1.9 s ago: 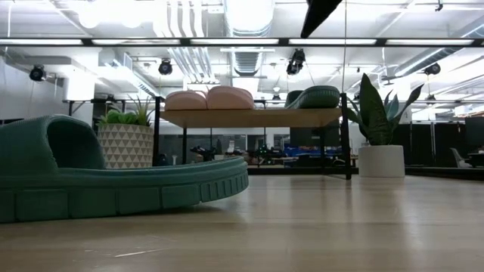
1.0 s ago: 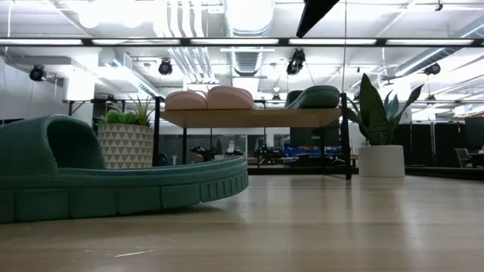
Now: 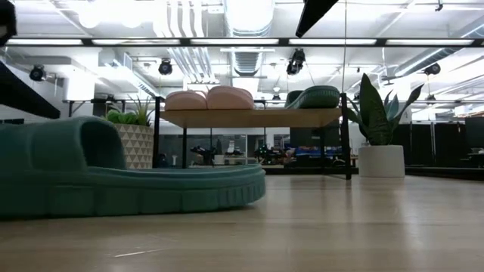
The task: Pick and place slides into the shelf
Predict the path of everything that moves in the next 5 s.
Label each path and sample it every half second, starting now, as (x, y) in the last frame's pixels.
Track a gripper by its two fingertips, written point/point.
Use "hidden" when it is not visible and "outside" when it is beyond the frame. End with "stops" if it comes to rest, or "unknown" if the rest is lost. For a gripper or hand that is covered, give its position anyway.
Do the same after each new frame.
green slide sandal: (113, 175) (126, 164) (132, 54) (95, 0) hidden hidden hidden hidden hidden hidden hidden
robot's left gripper: (62, 114)/(47, 134) (82, 108)/(82, 109) (89, 33)/(89, 33) outside outside outside outside outside outside outside outside
robot's right gripper: (300, 34)/(298, 36) (299, 33)/(298, 36) outside outside outside outside outside outside outside outside outside

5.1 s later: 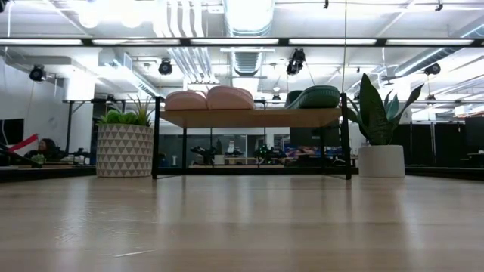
green slide sandal: hidden hidden (262, 24) (269, 52) (278, 86) (279, 92) (280, 96) stops
robot's right gripper: outside outside outside (272, 46)/(274, 44) (280, 76)/(282, 74) (278, 97)/(278, 95) (275, 100)/(277, 94) (278, 103)/(280, 94) (263, 70)/(268, 71) outside (288, 15)/(294, 10)

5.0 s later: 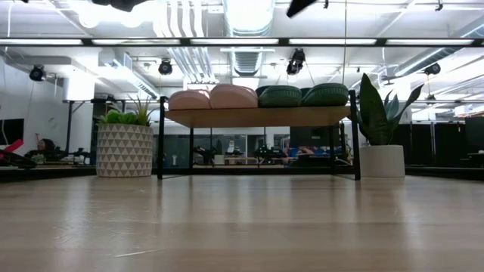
robot's left gripper: outside (126, 16)/(126, 16) (110, 32)/(110, 32) (108, 57)/(108, 57) (110, 65)/(110, 65) (110, 66)/(110, 66) (111, 67)/(111, 67) stops
robot's right gripper: (288, 15)/(294, 10) (308, 25)/(315, 22) (313, 19)/(320, 19) (313, 30)/(320, 28) (300, 3)/(298, 13) (328, 43)/(321, 49) (327, 48)/(327, 48) (362, 62)/(362, 62) (380, 67)/(380, 67) (378, 78)/(378, 78) (376, 86)/(376, 86)

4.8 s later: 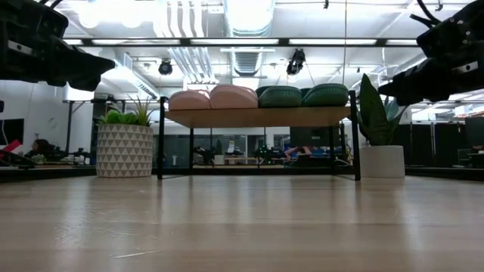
robot's right gripper: (377, 91)/(377, 91) (375, 82)/(375, 82) (380, 71)/(380, 71) stops

